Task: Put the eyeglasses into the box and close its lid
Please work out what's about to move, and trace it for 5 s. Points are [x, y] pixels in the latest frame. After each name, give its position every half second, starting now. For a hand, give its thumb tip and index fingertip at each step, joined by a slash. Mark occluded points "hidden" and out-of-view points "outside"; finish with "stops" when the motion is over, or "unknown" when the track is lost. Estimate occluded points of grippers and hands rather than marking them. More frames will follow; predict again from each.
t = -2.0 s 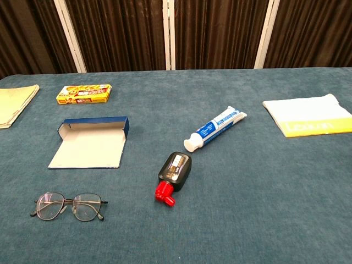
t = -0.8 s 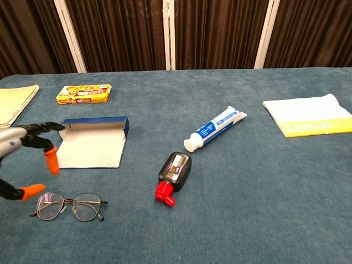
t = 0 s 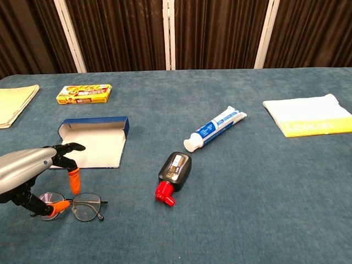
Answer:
thin-framed eyeglasses: [69, 207] [70, 207] [69, 205] [65, 192] [62, 154] [81, 130] [91, 131] [95, 133] [97, 134] [97, 133] [98, 131]
left robot hand: [69, 203]/[76, 194] [68, 204]/[70, 199] [68, 202]/[65, 199] [63, 189]/[60, 187] [59, 152]/[57, 149] [79, 127]/[76, 125] [90, 128]/[91, 115] [93, 131]/[101, 93] [98, 136]/[109, 88] [101, 136]/[112, 89] [100, 131]/[110, 86]

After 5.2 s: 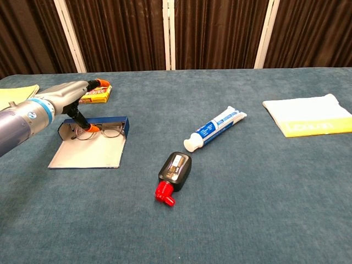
thin-framed eyeglasses: [98, 131] [98, 131] [98, 131] [98, 131] [98, 131] [98, 130] [99, 129] [101, 126] [100, 127] [87, 144] [65, 159]
blue glasses box with lid: [91, 141] [91, 141] [91, 141] [91, 141] [91, 141] [92, 141] [92, 137] [93, 129] [92, 131] [82, 144] [59, 157]
left robot hand: [99, 130]/[109, 84] [79, 133]/[93, 89] [62, 153]/[75, 133] [72, 167]/[83, 147] [81, 170]/[91, 150] [84, 170]/[93, 151] [83, 162]/[92, 148] [80, 142]/[89, 140] [78, 144]/[86, 142] [66, 136]/[71, 136] [34, 142]/[42, 146]

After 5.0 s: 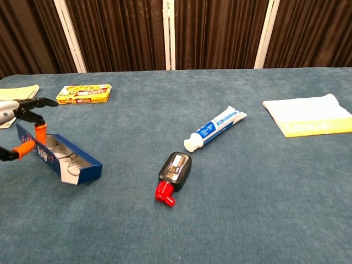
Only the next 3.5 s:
blue glasses box with lid: [59, 157] [65, 166] [67, 169] [67, 169] [67, 169] [65, 168] [63, 171] [62, 172]
left robot hand: [34, 142]/[42, 146] [55, 150]/[62, 153] [60, 160]/[80, 114] [47, 174]/[83, 117] [55, 183]/[93, 138] [61, 181]/[84, 155] [53, 173]/[86, 121] outside

